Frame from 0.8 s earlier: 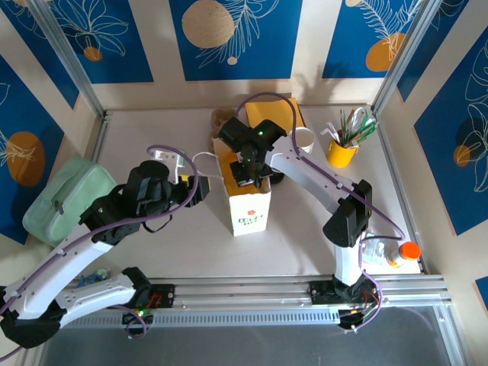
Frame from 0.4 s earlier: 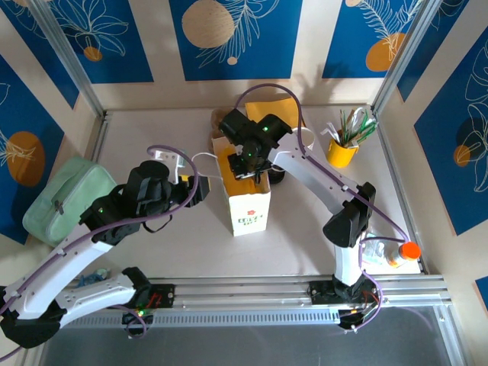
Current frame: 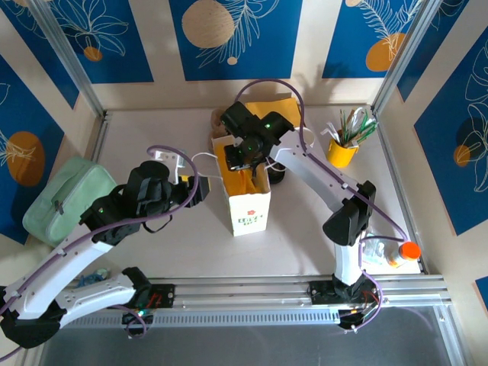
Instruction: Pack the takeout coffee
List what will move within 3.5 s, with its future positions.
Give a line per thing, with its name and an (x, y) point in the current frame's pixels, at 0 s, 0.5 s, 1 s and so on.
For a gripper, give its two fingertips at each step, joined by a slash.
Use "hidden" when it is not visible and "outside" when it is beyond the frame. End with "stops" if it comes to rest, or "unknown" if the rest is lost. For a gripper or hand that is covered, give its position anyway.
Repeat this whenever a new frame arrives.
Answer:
robot's left gripper: (189, 178)/(207, 180) (187, 179)/(205, 180) (188, 179)/(205, 180) (189, 179)/(206, 181) (175, 172)/(199, 175) (131, 169)/(164, 165) (123, 181)/(153, 175) (123, 181)/(151, 177)
robot's right gripper: (235, 165)/(241, 163) (234, 174)/(240, 172) (231, 162)/(242, 159) (230, 157)/(241, 155) (248, 151)/(262, 148) (314, 152)/(338, 157) (322, 169)/(348, 178) (318, 169)/(343, 172)

